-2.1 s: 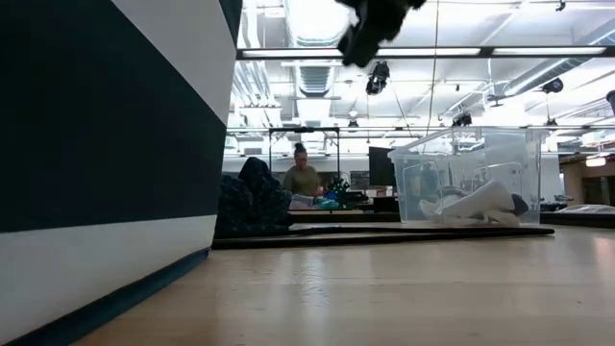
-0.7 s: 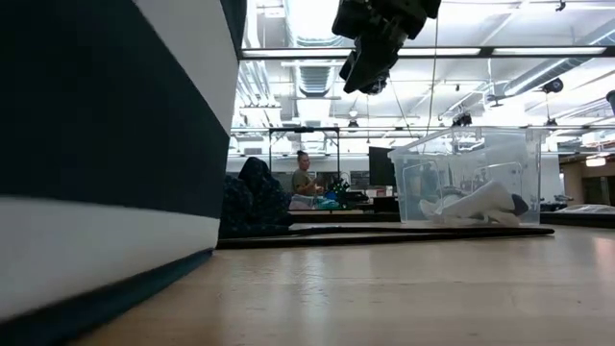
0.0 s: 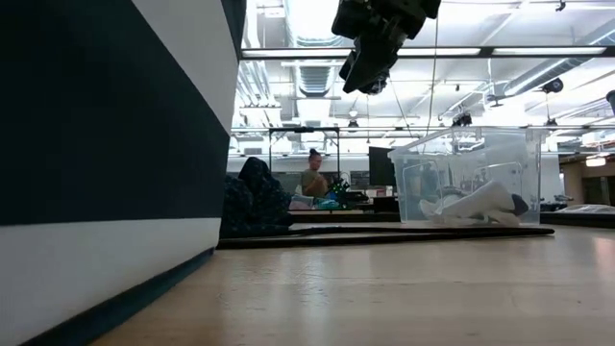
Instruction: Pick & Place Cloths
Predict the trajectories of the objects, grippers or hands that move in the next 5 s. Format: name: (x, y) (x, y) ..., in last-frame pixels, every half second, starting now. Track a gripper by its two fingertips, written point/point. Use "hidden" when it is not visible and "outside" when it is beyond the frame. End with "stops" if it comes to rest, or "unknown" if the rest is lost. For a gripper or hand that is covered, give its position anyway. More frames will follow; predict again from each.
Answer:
robot's right gripper: (347, 90)/(347, 90) (347, 90)/(347, 91) (347, 90)/(347, 90) (346, 97)/(346, 97) (348, 100)/(348, 100) (348, 100)/(348, 100) (348, 99)/(348, 99) (357, 40)/(357, 40) (364, 23)/(364, 23) stops

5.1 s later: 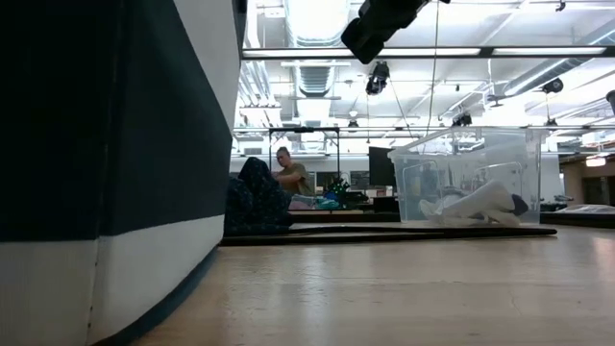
robot's left gripper: outside outside outside outside outside outside (155, 2)/outside outside outside outside outside

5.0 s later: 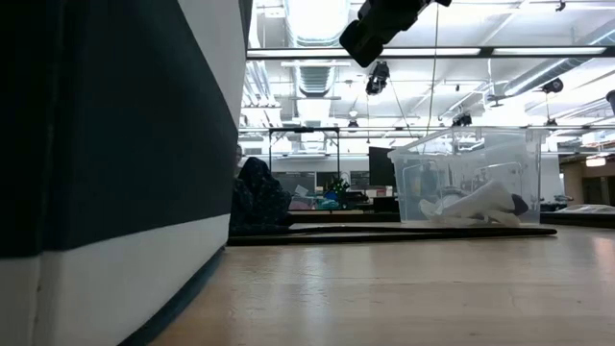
robot's right gripper: (363, 27)/(363, 27) (364, 41)/(364, 41) (365, 41)/(364, 42) (365, 41)/(364, 41) (369, 50)/(369, 50) (369, 50)/(368, 50) (344, 56)/(344, 56) (308, 20)/(308, 20) (312, 23)/(312, 23) (313, 25)/(313, 26) (306, 42)/(306, 42)

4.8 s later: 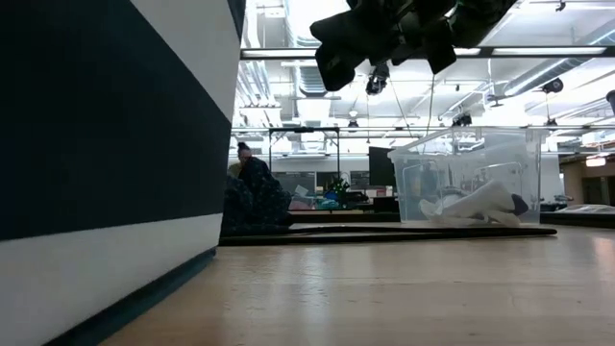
dark blue patterned shirt: (249, 202) (249, 202) (249, 202) (249, 202) (250, 201) (260, 191) (285, 152) (301, 123) (306, 118) (312, 117) (316, 119)
robot's left gripper: outside outside outside (181, 2)/outside (182, 6)/outside (182, 10)/outside (184, 13)/outside outside outside outside outside
robot's right gripper: (314, 29)/(314, 29) (294, 83)/(294, 83) (305, 119)/(307, 122) (275, 162)/(282, 166) (272, 185)/(277, 186) (287, 169)/(287, 169) (299, 51)/(299, 51) outside outside outside outside

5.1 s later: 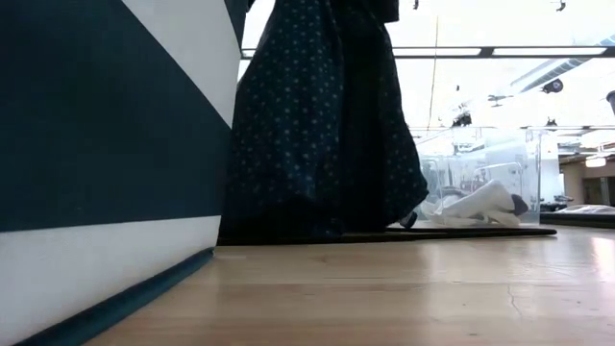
dark blue patterned shirt: (317, 119) (291, 104) (266, 89) (263, 100) (263, 109) (262, 114) (265, 115) stops
robot's right gripper: outside outside outside/(299, 4) (319, 34)/(311, 48) (327, 66)/(321, 76) (349, 62)/(335, 82) (369, 83)/(351, 104) (367, 80)/(350, 99) (370, 73)/(352, 94) (368, 74)/(353, 90) (383, 86)/(365, 105)

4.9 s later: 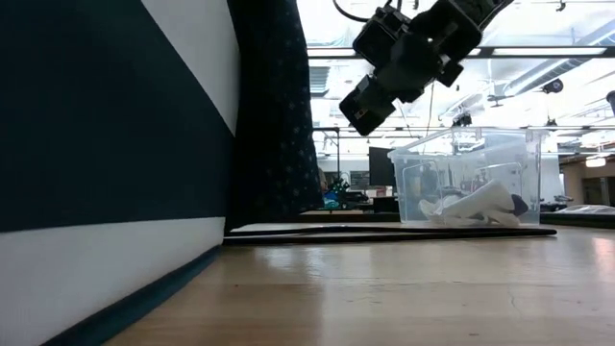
dark blue patterned shirt: (268, 113) (268, 113) (268, 113) (267, 113) (266, 112) (271, 101) (269, 86) (260, 75) stops
robot's right gripper: (376, 81)/(359, 99) (362, 107)/(347, 124) (332, 85)/(315, 102) (311, 85)/(303, 108) (271, 122)/(275, 136) (270, 126)/(272, 127) outside outside outside outside outside

